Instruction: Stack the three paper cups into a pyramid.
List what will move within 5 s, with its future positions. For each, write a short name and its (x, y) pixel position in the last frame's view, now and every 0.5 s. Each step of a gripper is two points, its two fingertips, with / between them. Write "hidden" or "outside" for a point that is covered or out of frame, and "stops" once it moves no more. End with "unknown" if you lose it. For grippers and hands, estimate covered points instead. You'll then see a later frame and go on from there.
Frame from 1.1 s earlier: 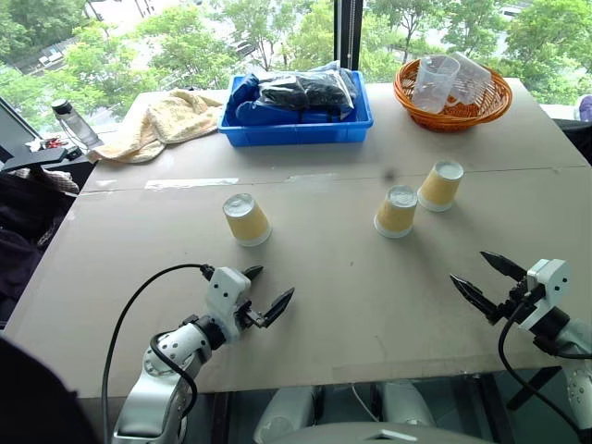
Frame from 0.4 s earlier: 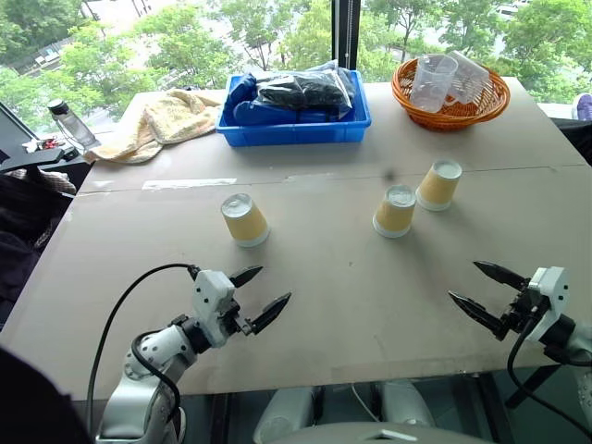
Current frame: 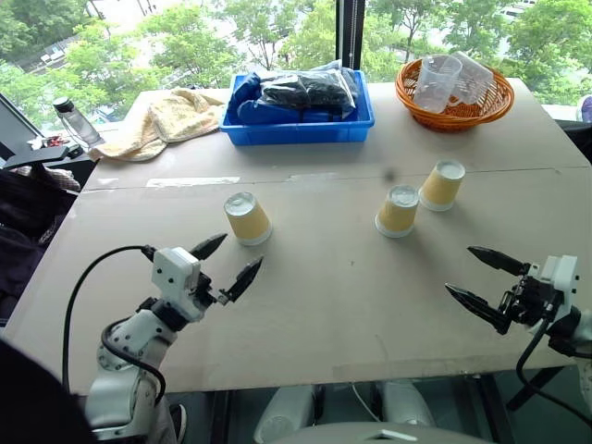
yellow paper cup: (246, 219) (246, 219) (246, 219) (275, 231) (310, 247) (346, 262) (346, 262) (339, 262) (339, 262) stops
yellow paper cup: (396, 212) (396, 212) (396, 212) (396, 212) (396, 212) (396, 212) (396, 212) (388, 209) (389, 210) (391, 223) (393, 267)
yellow paper cup: (440, 186) (440, 186) (440, 186) (440, 186) (440, 186) (440, 186) (440, 186) (432, 181) (431, 181) (428, 180) (426, 178)
left gripper: (228, 233)/(263, 256) (221, 199)/(261, 214) (231, 197)/(270, 209) (267, 205)/(299, 225) (310, 217)/(334, 248) (353, 229)/(368, 270) (300, 186)/(314, 229) (279, 191)/(287, 238) (277, 195)/(283, 243) (275, 191)/(281, 239) (274, 190)/(278, 239)
right gripper: (467, 248)/(445, 285) (446, 226)/(428, 273) (442, 228)/(425, 279) (451, 231)/(431, 280) (461, 235)/(440, 282) (472, 239)/(449, 283) (450, 197)/(415, 221) (414, 186)/(384, 209) (396, 180)/(369, 201) (392, 195)/(374, 213) (387, 237)/(376, 263)

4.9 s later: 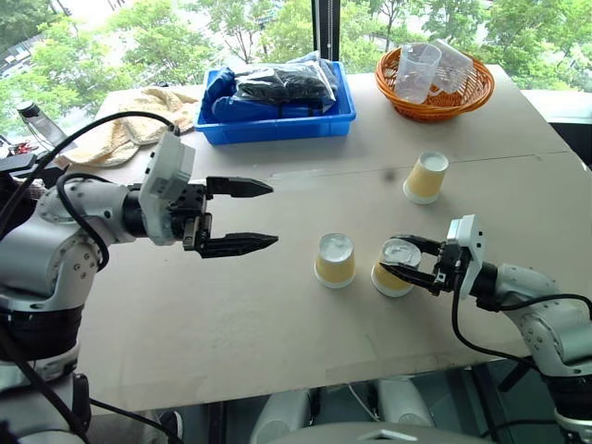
yellow paper cup: (396, 267) (380, 264) (379, 261) (378, 261) (376, 261) (372, 260) (372, 260) (373, 260) (376, 260) stops
yellow paper cup: (426, 178) (426, 178) (426, 178) (424, 177) (420, 176) (416, 175) (417, 175) (401, 179) (351, 219) (364, 225) (369, 221)
left gripper: (274, 190)/(278, 239) (276, 191)/(278, 240) (274, 194)/(278, 241) (276, 183)/(283, 229) (278, 155)/(293, 196) (277, 142)/(295, 181) (279, 144)/(296, 184) (280, 153)/(292, 197) (275, 179)/(270, 230) (279, 187)/(271, 240) (279, 189)/(271, 241)
right gripper: (389, 238)/(379, 264) (376, 234)/(364, 260) (374, 230)/(357, 267) (408, 210)/(387, 244) (442, 166)/(409, 185) (440, 152)/(407, 164) (433, 152)/(402, 163) (412, 152)/(384, 169) (349, 180)/(334, 217) (360, 189)/(346, 226) (366, 184)/(350, 220)

